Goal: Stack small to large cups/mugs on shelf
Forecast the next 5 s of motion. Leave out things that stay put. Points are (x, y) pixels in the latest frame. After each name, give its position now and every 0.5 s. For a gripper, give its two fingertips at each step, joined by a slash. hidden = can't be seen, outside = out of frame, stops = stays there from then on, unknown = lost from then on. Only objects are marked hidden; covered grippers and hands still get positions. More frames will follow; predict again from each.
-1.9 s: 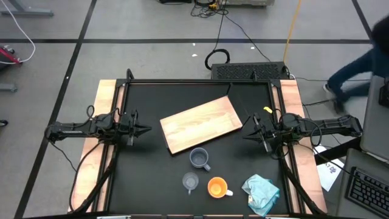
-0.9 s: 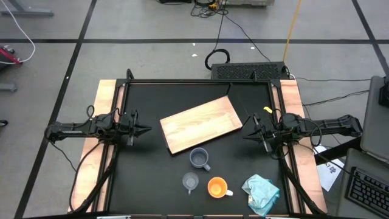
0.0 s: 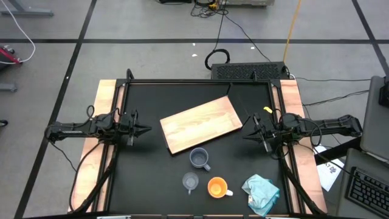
right gripper: (243, 137)/(243, 138) (243, 137)/(243, 138) (243, 137)/(243, 138) (243, 137)/(243, 138) (243, 137)/(243, 138) (244, 140)/(244, 141) (244, 145)/(244, 146) (246, 153)/(246, 154) (246, 159)/(247, 160) (241, 158)/(242, 159) (236, 161)/(237, 162)

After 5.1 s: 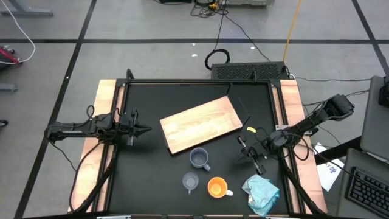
right gripper: (235, 162)/(236, 163) (230, 170)/(231, 171) (225, 178)/(225, 180) (221, 181)/(222, 183) (218, 183)/(219, 184) (216, 183)/(217, 184) (216, 179)/(217, 180) (214, 178)/(215, 179) (211, 178)/(214, 181) (210, 177)/(219, 184) (210, 174)/(223, 186)

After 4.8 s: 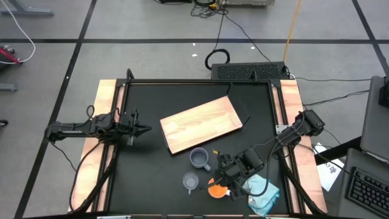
right gripper: (210, 174)/(223, 186) (210, 174)/(223, 187) (210, 174)/(223, 187) (209, 173)/(222, 187) (209, 171)/(221, 185) (208, 170)/(221, 184) (208, 170)/(221, 184) (210, 173)/(218, 182) stops

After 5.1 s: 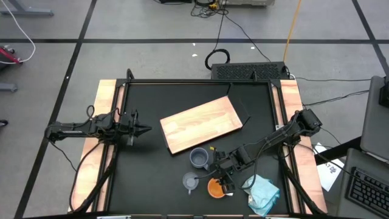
orange and white mug: (218, 187) (218, 186) (219, 187) (221, 185) (221, 184) (221, 184) (221, 184) (219, 181) (219, 175) stops
right gripper: (213, 178)/(216, 182) (214, 178)/(217, 181) (215, 177)/(219, 181) (217, 176)/(220, 180) (218, 176)/(221, 179) (218, 176)/(221, 179) (217, 176)/(220, 179) (216, 172)/(219, 176) (217, 165)/(220, 168) stops

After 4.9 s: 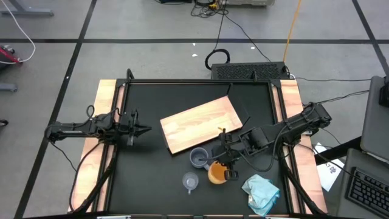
orange and white mug: (218, 172) (218, 172) (215, 156) (212, 137) (209, 121) (208, 119) (208, 117) (207, 116) stops
right gripper: (217, 162)/(220, 166) (218, 162)/(221, 166) (215, 147)/(218, 150) (212, 127)/(213, 131) (209, 111)/(208, 115) (209, 110)/(208, 113) (208, 108)/(207, 112) (207, 108)/(206, 112) (206, 109)/(205, 113) stops

